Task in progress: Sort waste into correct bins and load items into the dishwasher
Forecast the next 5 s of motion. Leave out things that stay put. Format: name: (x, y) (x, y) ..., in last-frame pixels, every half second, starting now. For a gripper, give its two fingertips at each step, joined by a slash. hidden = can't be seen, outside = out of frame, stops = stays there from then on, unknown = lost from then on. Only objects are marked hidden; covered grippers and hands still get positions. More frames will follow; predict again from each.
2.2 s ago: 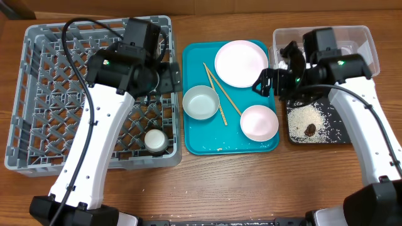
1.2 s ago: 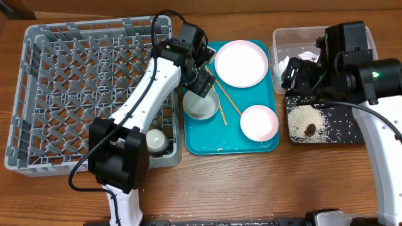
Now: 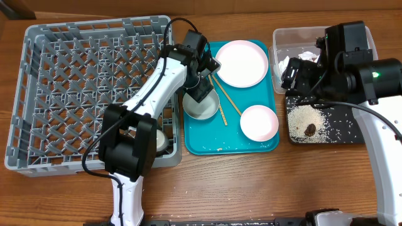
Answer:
grey bowl: (201, 102) (201, 102) (201, 102) (202, 104) (203, 105) (209, 103) (208, 94) (177, 71) (122, 30) (135, 40) (139, 45)
robot's left gripper: (192, 85)/(205, 96) (192, 85)/(205, 96) (193, 87)/(204, 98) (194, 88)/(203, 96) (196, 89)/(202, 94) (197, 91)/(201, 94) (196, 87)/(196, 87) (144, 54)/(144, 54) (116, 37)/(116, 37) (132, 43)/(132, 43) (136, 46)/(136, 46)

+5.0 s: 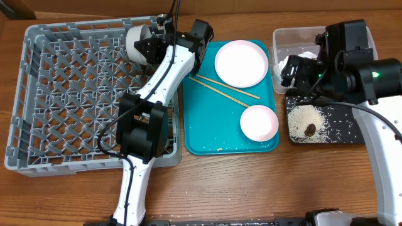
grey bowl: (139, 45) (145, 47) (150, 50) (157, 53) (158, 53) (158, 53) (158, 53) (158, 53) hidden hidden (158, 53)
small pink bowl: (259, 123) (259, 123) (259, 123) (259, 123) (259, 123) (259, 123) (255, 115) (221, 100) (155, 74) (126, 75) (130, 73)
robot's left gripper: (136, 46)/(136, 46) (136, 47)/(144, 48) (137, 36)/(153, 40) (159, 32)/(185, 43) (207, 88)/(237, 90) (228, 118)/(248, 118) (237, 117)/(237, 117) (221, 100)/(221, 100) (122, 72)/(122, 72) (119, 80)/(119, 80) (124, 74)/(124, 74)

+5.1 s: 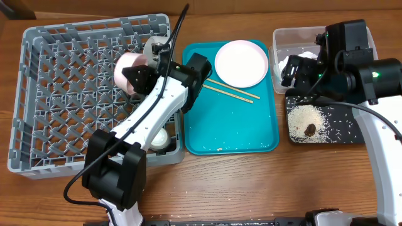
small pink bowl: (131, 73) (139, 75) (148, 77) (148, 80) (142, 84) (146, 86) (153, 92) (152, 92) (152, 92) (154, 91) hidden
robot's left gripper: (123, 72)/(123, 72) (132, 72)/(132, 72) (145, 74)/(145, 74) (146, 76)/(146, 76) (135, 83)/(135, 83) (134, 89)/(139, 92) (144, 109)/(151, 114) (158, 104)/(174, 111) (156, 86)/(172, 96) (151, 78)/(167, 91) (170, 64)/(186, 71)

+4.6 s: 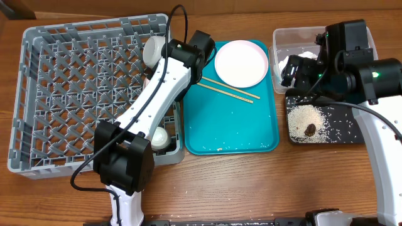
pink plate: (241, 63) (241, 63) (241, 63) (240, 64) (235, 65) (234, 65) (234, 65) (233, 66) (233, 67) hidden hidden
robot's left gripper: (153, 80)/(169, 92) (185, 52)/(200, 56) (210, 67)/(223, 65) (219, 68)/(225, 67) (211, 70)/(220, 67) (205, 69)/(215, 67) (204, 67)/(212, 65) (206, 72)/(210, 71) (207, 65)/(208, 65) (143, 18)/(143, 18) (90, 25)/(90, 25)

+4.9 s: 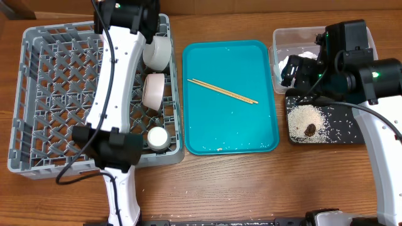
pink plate: hidden (106, 33) (118, 46) stops
robot's left gripper: (94, 23)/(94, 23) (93, 31)/(93, 31) (91, 34)/(116, 43) (120, 21)/(156, 25) (194, 72)/(226, 70) (220, 91)/(241, 83) (223, 94)/(244, 85) (223, 87)/(247, 76) (225, 90)/(246, 77) (225, 90)/(246, 78) (224, 97)/(245, 85)

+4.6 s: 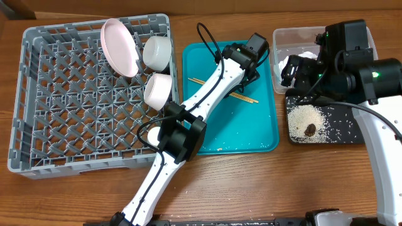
wooden chopstick: (220, 90) (222, 87) (223, 85) (224, 82) stops
wooden chopstick: (225, 90) (227, 87) (228, 84) (229, 82) (229, 82) (230, 81) (231, 81) (231, 81) (231, 81) (231, 81) (233, 78)
robot's left gripper: (224, 91)/(245, 78) (224, 98)/(245, 85) (225, 97)/(247, 85) (226, 78)/(249, 66) (224, 80)/(247, 66) (224, 81)/(246, 67) (224, 79)/(247, 65) (225, 73)/(249, 58) (224, 75)/(247, 60) (224, 76)/(247, 62) (223, 82)/(245, 69)

